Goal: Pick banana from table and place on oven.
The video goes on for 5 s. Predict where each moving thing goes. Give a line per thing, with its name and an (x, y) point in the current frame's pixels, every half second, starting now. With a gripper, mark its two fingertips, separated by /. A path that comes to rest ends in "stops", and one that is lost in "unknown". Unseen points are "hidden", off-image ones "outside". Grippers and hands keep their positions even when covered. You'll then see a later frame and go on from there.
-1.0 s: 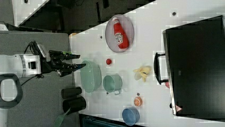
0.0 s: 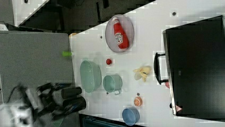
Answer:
peeled plush banana: (142, 73) (142, 73) (142, 73) (142, 72) (141, 70) (120, 69) (95, 67) (96, 67) (118, 62) (176, 70) (181, 69)
black robot gripper: (71, 85)/(78, 105) (96, 76)/(103, 93) (120, 67)/(128, 81) (132, 66)/(140, 75) (137, 70)/(144, 74) (117, 70)/(125, 74) (92, 69)/(101, 74) (93, 68)/(104, 74) (113, 64)/(125, 71) (170, 73)/(182, 79) (157, 71)/(170, 81)

